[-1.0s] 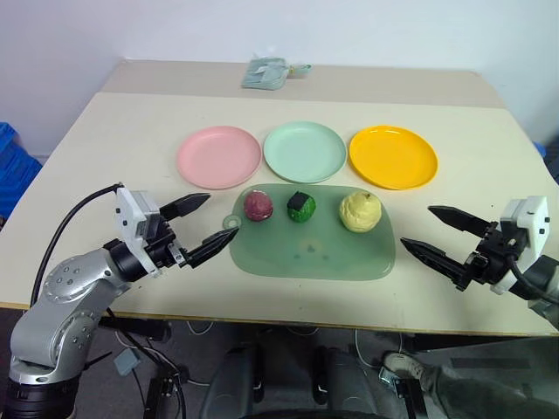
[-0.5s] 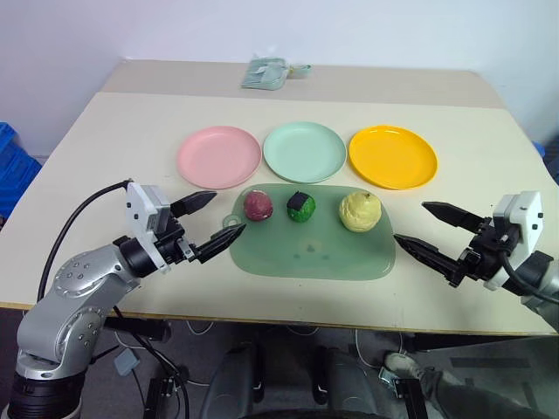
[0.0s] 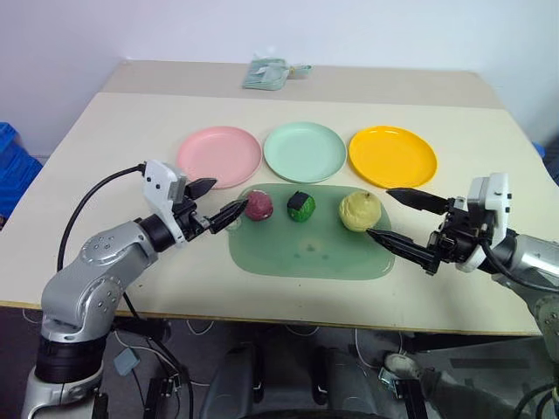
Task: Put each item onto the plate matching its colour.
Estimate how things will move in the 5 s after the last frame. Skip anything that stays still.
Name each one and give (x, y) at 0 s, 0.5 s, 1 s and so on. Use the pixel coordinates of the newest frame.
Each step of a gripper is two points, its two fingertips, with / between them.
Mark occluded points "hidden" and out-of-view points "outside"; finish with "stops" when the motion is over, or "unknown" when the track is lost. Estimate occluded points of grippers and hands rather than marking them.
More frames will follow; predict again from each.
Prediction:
dark red round fruit: (258, 205) (258, 205) (258, 205) (252, 189) (215, 141) (212, 158) (211, 159) (211, 159) (216, 155) stops
green fruit with black patch: (300, 207) (300, 207) (300, 207) (300, 207) (300, 207) (300, 207) (300, 207) (300, 202) (287, 151) stops
left gripper: (217, 180)/(249, 199) (232, 189)/(260, 205) (243, 191)/(270, 207) (242, 180)/(263, 189) (204, 136)/(226, 135) (217, 152)/(243, 150) (282, 174)/(309, 186) (299, 189)/(314, 203) (282, 144)/(299, 151) stops
right gripper: (365, 230)/(386, 191) (350, 228)/(368, 186) (348, 230)/(366, 190) (349, 229)/(367, 188) (344, 221)/(365, 179) (342, 217)/(363, 176) (341, 214)/(363, 173) (346, 218)/(371, 180) (347, 213)/(373, 175) (351, 187)/(384, 151) (357, 169)/(395, 136)

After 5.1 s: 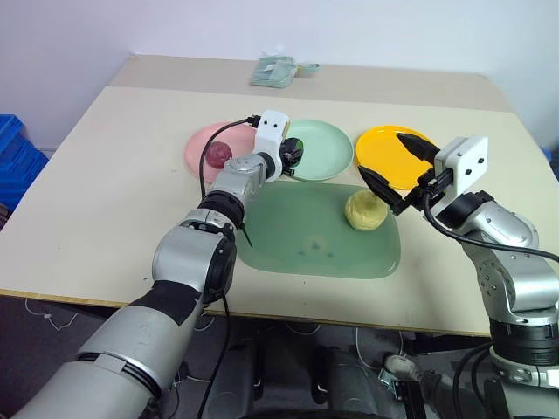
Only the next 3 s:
dark red round fruit: (218, 155) (218, 155) (211, 157) (211, 157) (205, 157) stops
green fruit with black patch: (289, 152) (290, 157) (286, 158) (286, 158) (281, 158) stops
yellow pear: (366, 210) (366, 210) (360, 209) (358, 209) (379, 165) (393, 159) (394, 161)
left gripper: (283, 144)/(302, 151) (281, 133)/(318, 139) (257, 161)/(278, 192) (247, 182)/(266, 217) (230, 197)/(249, 235) (209, 206)/(237, 238) (190, 207)/(225, 232)
right gripper: (358, 166)/(397, 134) (356, 172)/(393, 142) (333, 204)/(361, 177) (335, 204)/(354, 184) (355, 160)/(379, 143) (372, 126)/(401, 110) (378, 89)/(414, 69)

